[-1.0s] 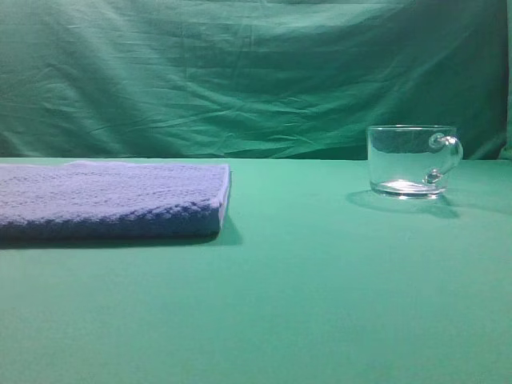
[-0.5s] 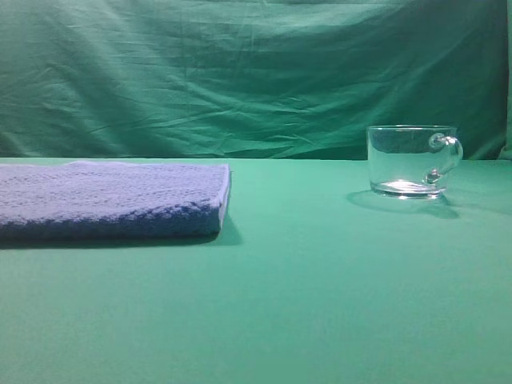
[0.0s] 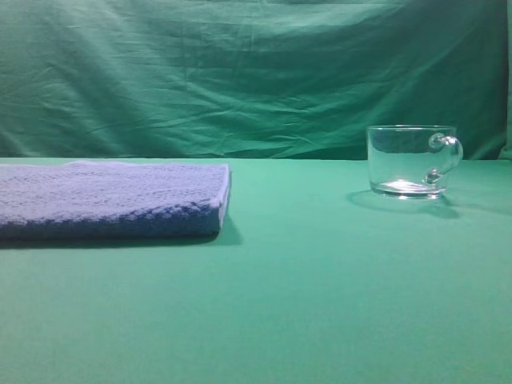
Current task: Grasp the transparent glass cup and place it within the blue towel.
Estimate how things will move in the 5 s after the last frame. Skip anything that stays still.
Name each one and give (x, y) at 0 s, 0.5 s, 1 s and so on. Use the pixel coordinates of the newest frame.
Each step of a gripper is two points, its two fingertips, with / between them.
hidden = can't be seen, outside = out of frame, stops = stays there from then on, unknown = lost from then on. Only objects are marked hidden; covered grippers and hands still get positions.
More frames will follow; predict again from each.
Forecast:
transparent glass cup: (413, 161) (413, 161) (413, 161) (413, 161) (413, 161) (413, 161) (413, 161) (405, 160) (367, 120) (261, 107) (123, 132)
black robot gripper: outside outside outside outside outside outside (417, 124)/(493, 129) (417, 165)/(453, 166) (389, 131)/(406, 131) (281, 115)/(299, 115) (142, 140)/(163, 138)

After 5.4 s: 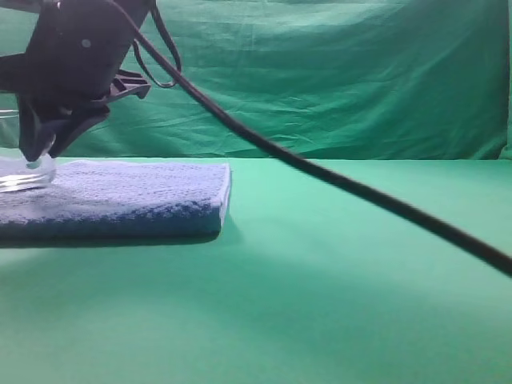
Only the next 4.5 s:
black robot gripper: (31, 160)/(54, 157) (2, 108)/(80, 105) outside outside outside outside outside outside outside outside

